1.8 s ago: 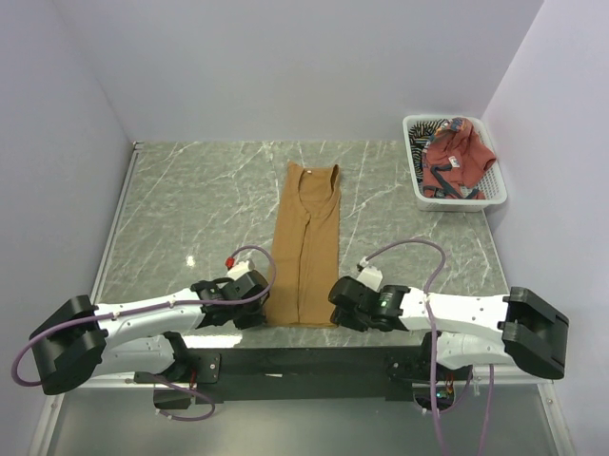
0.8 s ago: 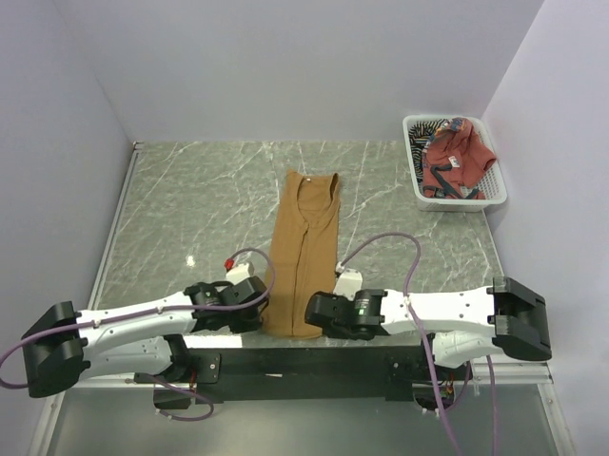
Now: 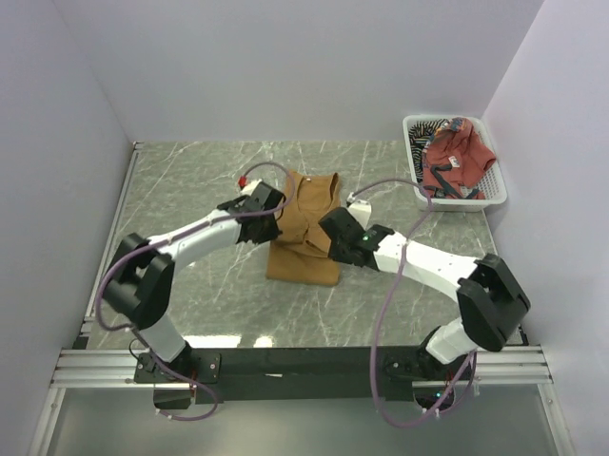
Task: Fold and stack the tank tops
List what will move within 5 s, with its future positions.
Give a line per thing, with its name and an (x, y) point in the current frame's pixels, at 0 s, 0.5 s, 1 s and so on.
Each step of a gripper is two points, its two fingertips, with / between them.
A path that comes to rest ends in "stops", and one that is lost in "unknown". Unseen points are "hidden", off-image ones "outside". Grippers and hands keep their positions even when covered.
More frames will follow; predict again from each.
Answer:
brown tank top: (306, 231) (307, 224) (306, 222) (306, 222) (306, 225) (304, 243) (304, 248) stops
robot's left gripper: (273, 237)/(273, 237) (282, 208)/(282, 208) (274, 207)/(285, 204) (271, 208)/(276, 205) (277, 261)/(279, 261) (270, 291)/(272, 290) (261, 277)/(267, 275) (259, 276)/(265, 274) (262, 277)/(266, 275) (264, 272)/(270, 270) (303, 212)/(304, 212)
robot's right gripper: (338, 252)/(338, 252) (336, 224)/(336, 224) (335, 214)/(340, 215) (324, 216)/(335, 218) (320, 259)/(328, 260) (326, 284)/(336, 284) (343, 227)/(350, 229) (324, 196)/(327, 197) (313, 205)/(314, 205) (320, 193)/(327, 195) (333, 185)/(337, 186)

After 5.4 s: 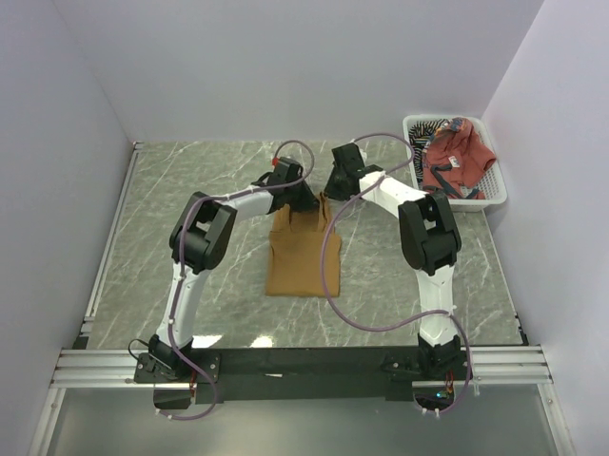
robot's left gripper: (320, 206)/(321, 206) (324, 206)/(326, 205) (318, 200)/(319, 199) (294, 199)/(295, 199) (255, 258)/(265, 252) (256, 291)/(268, 285) (261, 297)/(272, 290) (267, 293)/(273, 289) (270, 297)/(270, 297) (267, 307)/(267, 307) (266, 227)/(266, 227)
robot's right gripper: (326, 195)/(328, 196) (324, 197)/(326, 197) (324, 197)/(325, 198) (317, 197)/(319, 197) (317, 193)/(328, 196) (347, 222)/(359, 226) (342, 288)/(352, 292) (333, 286)/(341, 290) (335, 292)/(335, 292) (335, 300)/(335, 300) (332, 237)/(332, 237)

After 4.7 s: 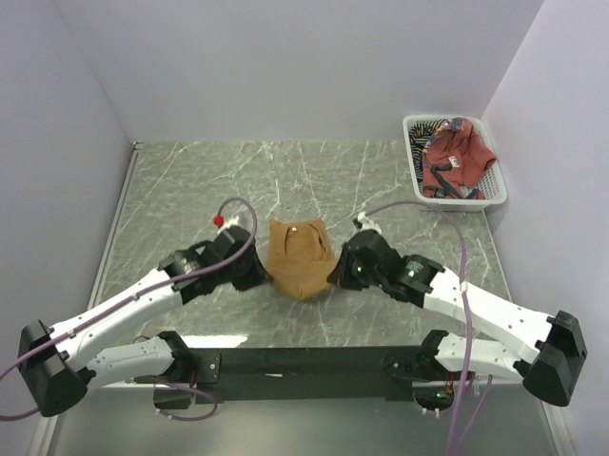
brown tank top: (301, 257) (299, 235) (299, 234) (300, 234) (281, 236) (235, 241) (189, 246) (160, 249) (140, 251) stops
robot's left gripper: (271, 279)/(271, 279) (269, 208)/(269, 208) (251, 200)/(267, 189) (256, 245)/(272, 234) (271, 246)/(281, 242) (246, 245)/(246, 245) (171, 249)/(171, 249) (125, 258)/(125, 258) (103, 248)/(121, 246) (152, 198)/(180, 184) (233, 203)/(264, 197)
robot's right gripper: (330, 278)/(330, 278) (327, 216)/(328, 217) (328, 207)/(339, 210) (317, 241)/(324, 242) (320, 241)/(327, 242) (318, 225)/(327, 226) (317, 238)/(326, 239) (314, 237)/(323, 238) (313, 237)/(323, 239) (324, 226)/(337, 229) (417, 110)/(431, 121)

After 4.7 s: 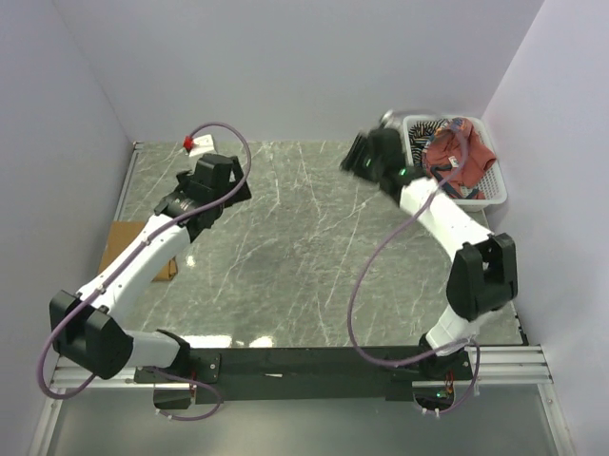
red printed tank top: (456, 161) (456, 161) (456, 161) (456, 161) (449, 151) (432, 126) (405, 116) (333, 189) (315, 208) stops
robot's left gripper: (208, 196)/(240, 186) (242, 204)/(272, 201) (246, 206)/(276, 205) (248, 211)/(278, 209) (250, 213)/(279, 212) (251, 214)/(280, 213) (251, 211)/(279, 209) (220, 206)/(247, 194) (253, 209)/(275, 196) (278, 229)/(305, 225) (271, 227)/(280, 225)
robot's right gripper: (343, 165)/(358, 171) (442, 124)/(454, 136) (444, 122)/(455, 135) (452, 113)/(459, 122) (458, 124)/(458, 124) (452, 106)/(452, 106) (425, 27)/(425, 27) (329, 167)/(345, 168) (359, 188)/(375, 196) (347, 187)/(361, 193) (347, 206)/(347, 206)

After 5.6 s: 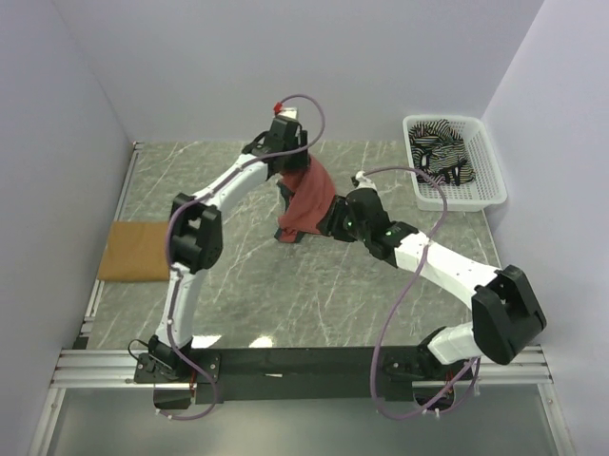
red printed tank top: (306, 199) (305, 197) (306, 197) (306, 188) (315, 163) (310, 144) (313, 104) (316, 209) (315, 217) stops
robot's left gripper: (283, 161)/(303, 161) (262, 190)/(275, 186) (274, 217)/(293, 212) (279, 190)/(279, 190) (253, 100)/(253, 100) (258, 41)/(258, 41) (250, 48)/(250, 48) (229, 245)/(246, 238) (265, 282)/(274, 276) (277, 305)/(284, 299) (282, 299)/(282, 299)
robot's right gripper: (318, 225)/(330, 228) (327, 225)/(339, 228) (337, 217)/(349, 222) (343, 200)/(343, 200) (392, 98)/(392, 98) (368, 45)/(368, 45) (389, 75)/(389, 75) (372, 247)/(387, 254) (381, 243)/(396, 251) (388, 233)/(402, 241) (397, 224)/(410, 233)

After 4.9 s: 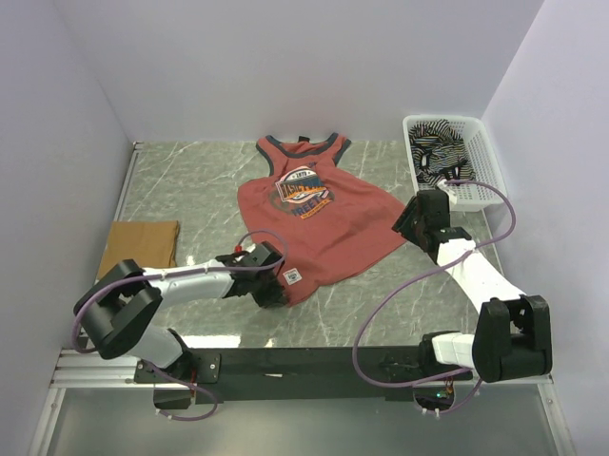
red printed tank top: (315, 218) (302, 216) (295, 216) (296, 211) (301, 194) (302, 214) (288, 178) (296, 98) (308, 170) (311, 213) (311, 224)
robot's left gripper: (284, 301)/(284, 301) (211, 264)/(211, 264) (198, 265)/(198, 265) (206, 255)/(206, 255) (161, 159)/(161, 159) (86, 111)/(86, 111) (195, 22)/(195, 22) outside (226, 203)/(226, 203) (225, 258)/(225, 258) (216, 277)/(216, 277)
robot's right gripper: (397, 225)/(410, 233) (389, 233)/(402, 241) (373, 258)/(385, 264) (375, 266)/(375, 266) (436, 159)/(436, 159) (538, 130)/(538, 130) (398, 21)/(398, 21) (421, 13)/(421, 13) (384, 221)/(384, 221) (394, 267)/(394, 267) (410, 289)/(410, 289)

